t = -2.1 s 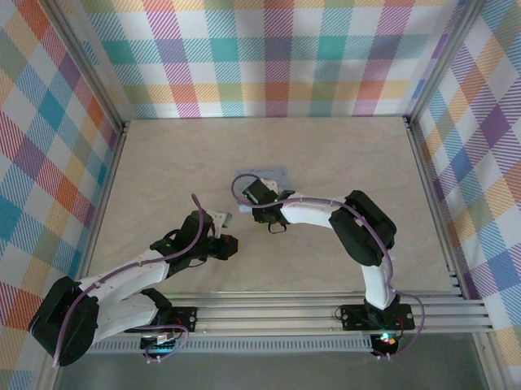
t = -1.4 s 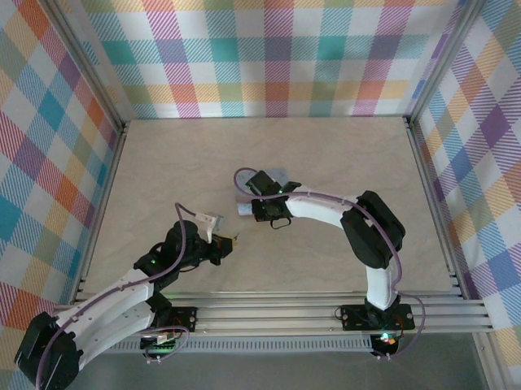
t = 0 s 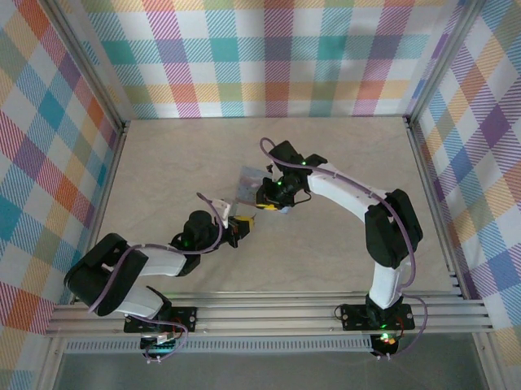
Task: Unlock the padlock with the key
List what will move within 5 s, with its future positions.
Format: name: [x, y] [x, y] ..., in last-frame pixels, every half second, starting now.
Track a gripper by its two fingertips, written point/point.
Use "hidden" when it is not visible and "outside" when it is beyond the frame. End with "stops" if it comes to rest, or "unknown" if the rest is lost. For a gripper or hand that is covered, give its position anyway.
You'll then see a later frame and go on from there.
robot's left gripper: [251, 220]/[251, 220] [255, 216]/[255, 216] [255, 215]/[255, 215] [253, 220]/[253, 220] [255, 215]/[255, 215] [255, 214]/[255, 214] stops

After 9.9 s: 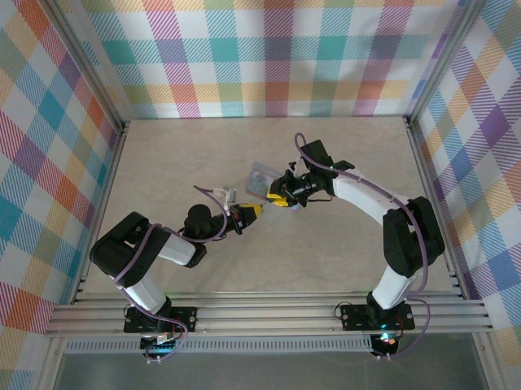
small blue padlock: [270, 199] [270, 199] [271, 198] [272, 197] [274, 196] [275, 196] [277, 197] [278, 197] [280, 200] stops
small metal key: [263, 204] [265, 202] [264, 203] [265, 202] [267, 200] [268, 199] [272, 201] [275, 203] [275, 203] [274, 204] [264, 203]
robot's left gripper: [259, 206]/[259, 206] [261, 203]/[261, 203] [260, 205]/[260, 205] [261, 204]/[261, 204] [263, 202]/[263, 202] [266, 201]/[266, 201] [270, 204]/[270, 204] [274, 205]/[274, 205] [271, 205]/[271, 205] [271, 204]/[271, 204] [260, 212]/[260, 212]
robot's right gripper: [269, 196]/[272, 199] [269, 196]/[273, 199] [270, 195]/[274, 198] [270, 194]/[273, 197] [271, 193]/[274, 197] [272, 192]/[276, 195] [275, 194]/[278, 198] [275, 195]/[279, 198] [277, 196]/[281, 199] [279, 200]/[283, 202] [279, 206]/[283, 208]

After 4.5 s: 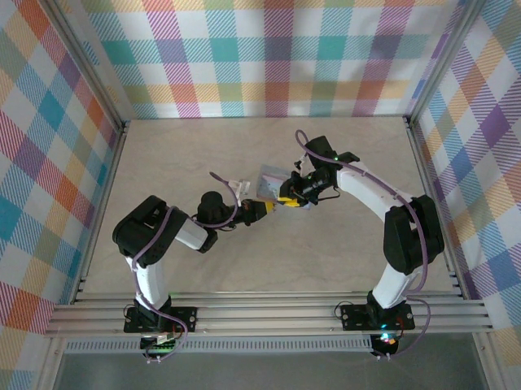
small metal key: [274, 204] [264, 203] [253, 201] [246, 202] [246, 204] [245, 206] [245, 208] [243, 211] [241, 216] [240, 221] [239, 226]
robot's left gripper: [271, 204]/[271, 204] [259, 212]/[259, 212] [247, 208]/[247, 208] [241, 205]/[241, 205] [241, 203]/[241, 203] [242, 207]/[242, 207] [242, 208]/[242, 208] [241, 210]/[241, 210] [221, 218]/[229, 210] [237, 224]/[242, 216] [242, 222]/[245, 214]
robot's right gripper: [279, 200]/[283, 202] [279, 206]/[284, 208] [274, 209]/[283, 212] [268, 216]/[277, 215] [247, 224]/[253, 216] [242, 219]/[246, 212] [241, 217]/[244, 210] [240, 218]/[240, 218] [249, 213]/[249, 212] [249, 218]/[249, 218] [245, 220]/[245, 220]

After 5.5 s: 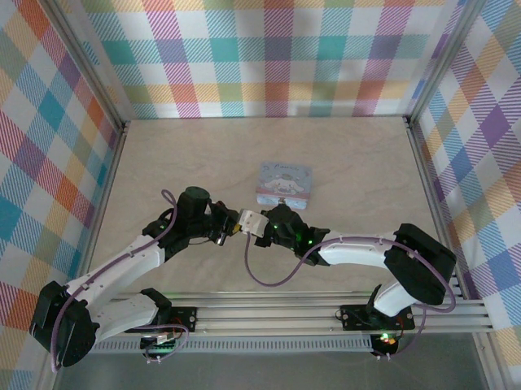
small metal key: [240, 227] [243, 203] [248, 200] [252, 196] [256, 193] [258, 192] [259, 195] [259, 198] [259, 201] [258, 203] [256, 205]
robot's left gripper: [244, 221]/[244, 221] [240, 204]/[240, 204] [250, 190]/[250, 190] [251, 191]/[251, 191] [249, 196]/[249, 196] [244, 201]/[248, 202] [248, 200]/[251, 201] [256, 197]/[257, 198] stops
robot's right gripper: [244, 223]/[246, 219] [265, 199]/[277, 189] [262, 189]/[272, 190] [255, 189]/[257, 190] [260, 189]/[261, 189] [261, 187]/[261, 187] [262, 195]/[262, 195] stops

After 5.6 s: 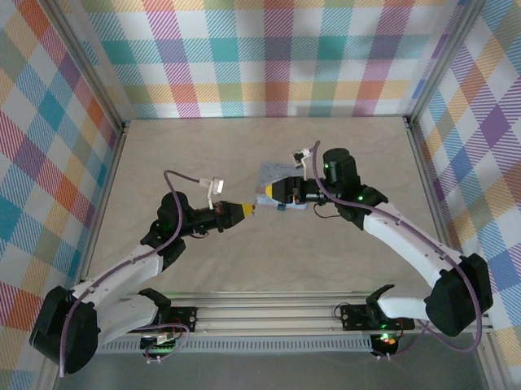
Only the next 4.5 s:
light blue tin box: [284, 185] [284, 185] [284, 185] [284, 183] [282, 182] [277, 187] [273, 194] stops
small blue padlock: [282, 206] [282, 206] hidden hidden hidden hidden hidden hidden hidden [271, 207]
small metal key: [254, 207] [246, 217] [243, 226] [240, 231] [239, 234] [245, 234] [261, 225] [264, 220] [265, 217] [265, 213]
robot's left gripper: [252, 208]/[252, 208] [243, 221]/[243, 221] [240, 230]/[240, 230] [237, 234]/[237, 234] [234, 237]/[234, 237] [242, 240]/[242, 240] [260, 228]/[260, 228] [267, 219]/[267, 219] [265, 216]/[265, 216] [263, 215]/[263, 215]
robot's right gripper: [267, 190]/[275, 188] [269, 212]/[283, 213] [274, 205]/[287, 205] [275, 202]/[286, 203] [278, 203]/[283, 203] [275, 205]/[280, 205] [273, 211]/[278, 212] [270, 210]/[275, 212] [269, 208]/[274, 210] [268, 207]/[273, 209]

